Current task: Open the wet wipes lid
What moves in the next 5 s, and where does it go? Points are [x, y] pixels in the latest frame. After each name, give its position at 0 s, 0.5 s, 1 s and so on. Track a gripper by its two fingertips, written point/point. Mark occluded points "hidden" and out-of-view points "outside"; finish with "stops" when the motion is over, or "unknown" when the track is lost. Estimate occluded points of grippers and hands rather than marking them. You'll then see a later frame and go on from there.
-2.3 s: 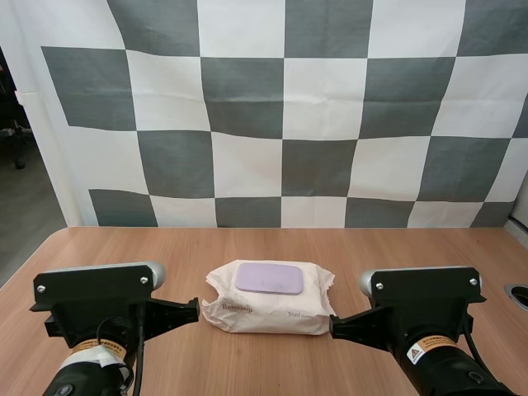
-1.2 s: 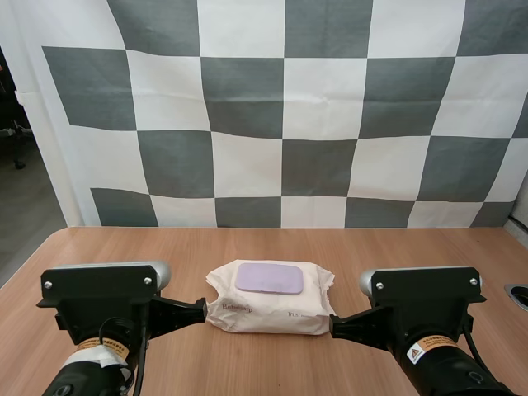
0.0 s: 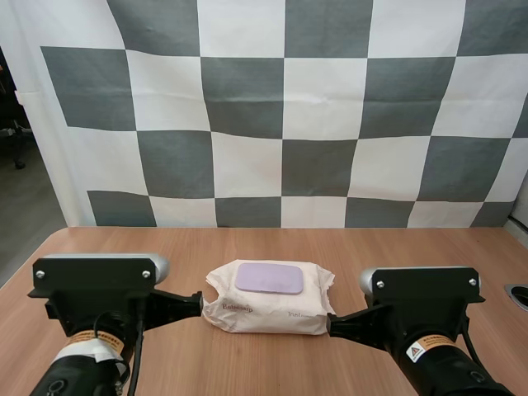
robot's left gripper: [152, 268]/[152, 268] [122, 231]/[122, 231] [99, 215]/[99, 215] [115, 229]/[115, 229] [133, 246]/[172, 257] [171, 267]/[209, 289] [190, 281]/[220, 313] [197, 294]/[224, 325] [199, 287]/[227, 309] [207, 300]/[230, 321] [216, 295]/[240, 319]
robot's right gripper: [373, 293]/[373, 293] [386, 239]/[386, 239] [389, 228]/[389, 228] [385, 230]/[385, 230] [353, 268]/[389, 254] [348, 268]/[390, 249] stops

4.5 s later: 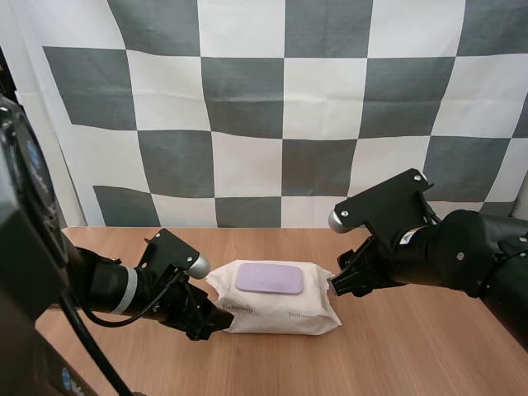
robot's left gripper: [207, 300]/[230, 321] [216, 295]/[240, 319] [231, 318]/[238, 323] [238, 310]/[239, 311] [241, 311]/[242, 312] stops
robot's right gripper: [345, 268]/[387, 248] [345, 268]/[387, 248] [345, 268]/[387, 248] [337, 274]/[378, 252] [294, 290]/[320, 271] [286, 316]/[297, 284] [289, 305]/[287, 271] [281, 293]/[280, 261] [279, 297]/[278, 265] [280, 295]/[279, 265] [278, 288]/[278, 266]

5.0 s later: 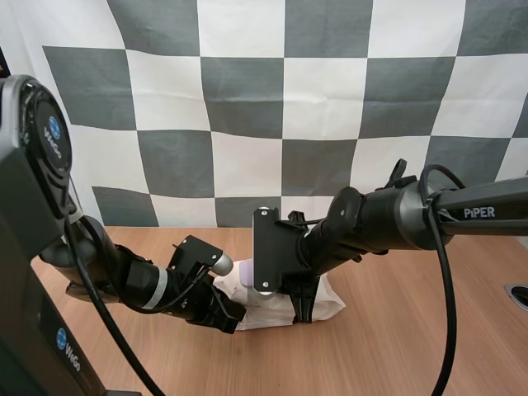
purple lid: [272, 271] [270, 270] [268, 267] [266, 264] [265, 262] [262, 249] [258, 243] [262, 248] stops
robot's right gripper: [278, 288]/[278, 266] [274, 285]/[274, 270] [275, 279]/[275, 277] [277, 269]/[277, 268] [277, 265]/[277, 264] [272, 244]/[272, 243] [268, 241]/[268, 240] [265, 252]/[265, 252] [266, 259]/[266, 259] [264, 227]/[264, 227] [276, 208]/[276, 208]

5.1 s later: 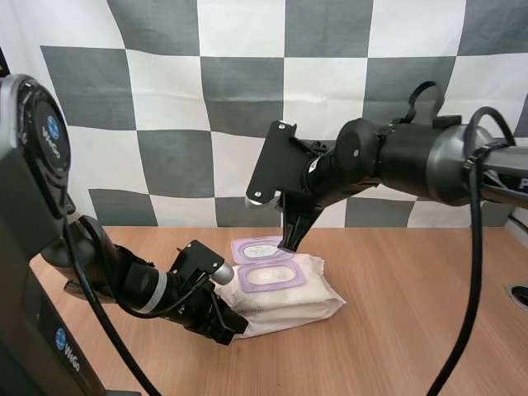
robot's left gripper: [238, 322]/[245, 329] [230, 303]/[250, 328] [216, 249]/[237, 283] [206, 223]/[233, 257] [236, 221]/[260, 259] [272, 194]/[294, 228] [278, 197]/[293, 220] [181, 155]/[181, 155] [137, 193]/[137, 193] [148, 245]/[148, 245] [158, 272]/[159, 272]
robot's right gripper: [283, 205]/[283, 205] [324, 200]/[324, 200] [352, 174]/[352, 174] [367, 187]/[367, 187] [377, 185]/[377, 185] [387, 180]/[387, 180] [388, 181]/[388, 181] [396, 187]/[396, 187] [388, 220]/[388, 220] [379, 251]/[379, 251] [378, 279]/[378, 279]

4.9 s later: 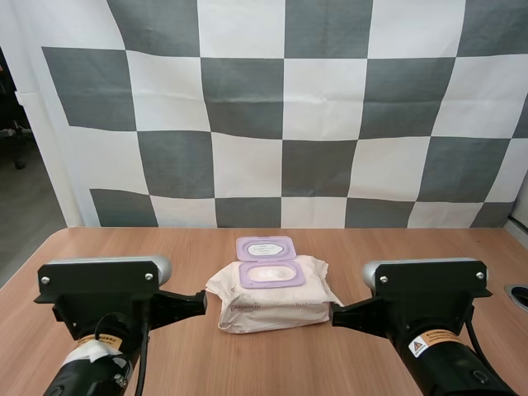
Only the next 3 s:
robot's left gripper: [154, 265]/[154, 265] [174, 280]/[174, 280] [151, 284]/[151, 284] [156, 284]/[156, 284] [153, 284]/[153, 284] [148, 284]/[148, 284] [148, 283]/[148, 283]
robot's right gripper: [377, 277]/[377, 277] [387, 288]/[387, 288] [387, 295]/[387, 295] [390, 295]/[390, 295] [390, 295]/[390, 295] [382, 295]/[382, 295] [382, 294]/[382, 294]

